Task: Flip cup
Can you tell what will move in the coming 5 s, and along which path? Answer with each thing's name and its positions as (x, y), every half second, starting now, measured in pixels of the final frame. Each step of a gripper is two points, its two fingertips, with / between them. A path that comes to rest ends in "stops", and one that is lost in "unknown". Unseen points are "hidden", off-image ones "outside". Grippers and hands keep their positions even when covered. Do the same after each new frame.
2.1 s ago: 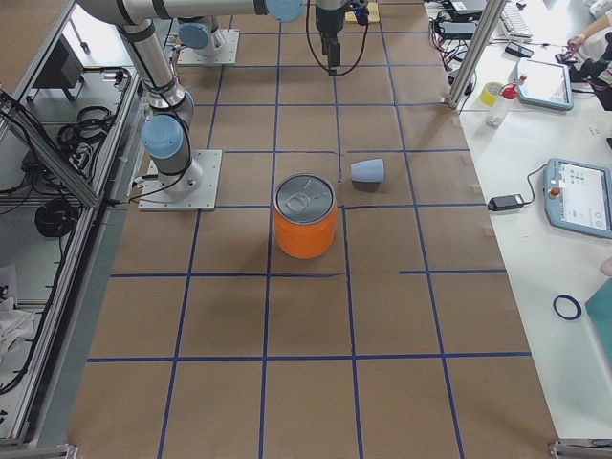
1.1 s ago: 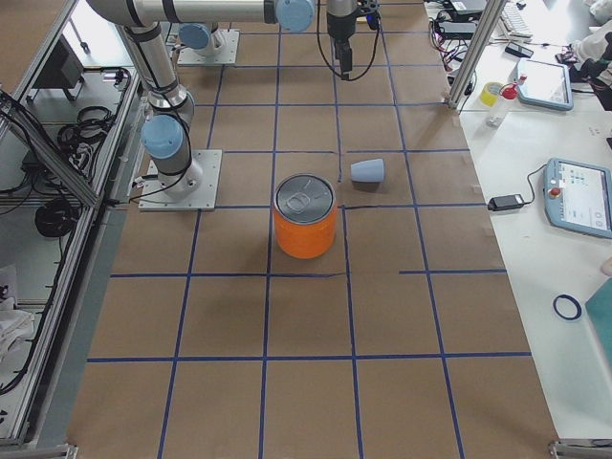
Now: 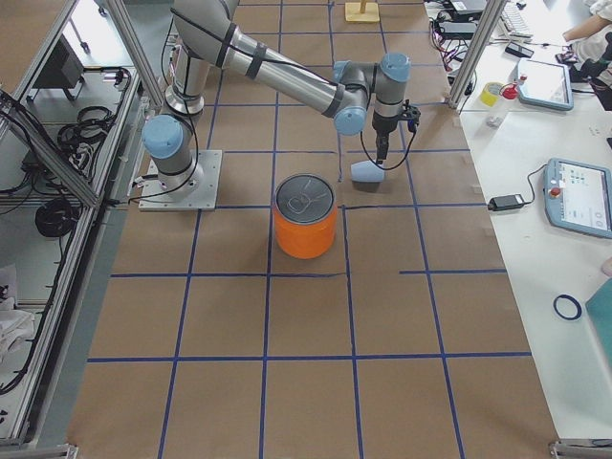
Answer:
light blue cup: (367, 171) (367, 171) (367, 171) (367, 170) (366, 169) (364, 160) (354, 125) (341, 88) stops
robot's right gripper: (378, 148)/(378, 166) (372, 159)/(373, 177) (372, 166)/(374, 184) (372, 167)/(374, 184) (372, 168)/(373, 177) (369, 152)/(370, 158) (354, 107)/(359, 111) (340, 84)/(346, 87) (333, 82)/(340, 83) (333, 87)/(339, 87) (333, 89)/(340, 89)

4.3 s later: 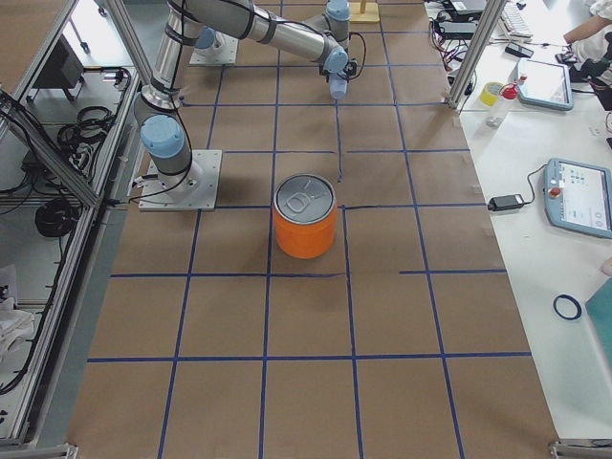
robot's left gripper: outside outside outside outside outside outside outside (334, 12)/(339, 19) (338, 43)/(343, 48) (337, 63)/(343, 67) (336, 72)/(341, 77)
robot's right gripper: (333, 85)/(339, 85) (333, 88)/(339, 89) (333, 89)/(340, 89) (329, 88)/(344, 88) (328, 85)/(347, 86) (334, 80)/(354, 83) (335, 69)/(357, 79) (327, 61)/(344, 78) (322, 49)/(329, 68) (330, 45)/(334, 63) (332, 48)/(336, 66)

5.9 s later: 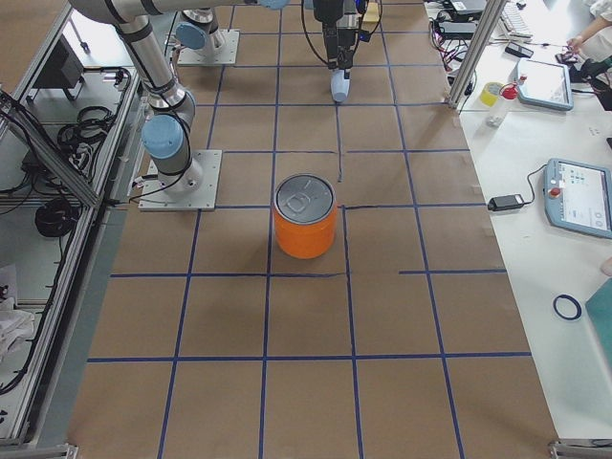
light blue cup: (339, 86) (344, 81) (348, 76) (355, 65) (371, 41) (377, 31) (374, 34) (372, 38) stops
robot's left gripper: (341, 78)/(346, 82) (342, 83)/(345, 85) (353, 75)/(354, 75) (359, 65)/(360, 65) (374, 40)/(374, 41) (378, 32)/(378, 33) (378, 35)/(378, 36) (374, 40)/(375, 40) (372, 37)/(372, 40) (363, 13)/(364, 24) outside

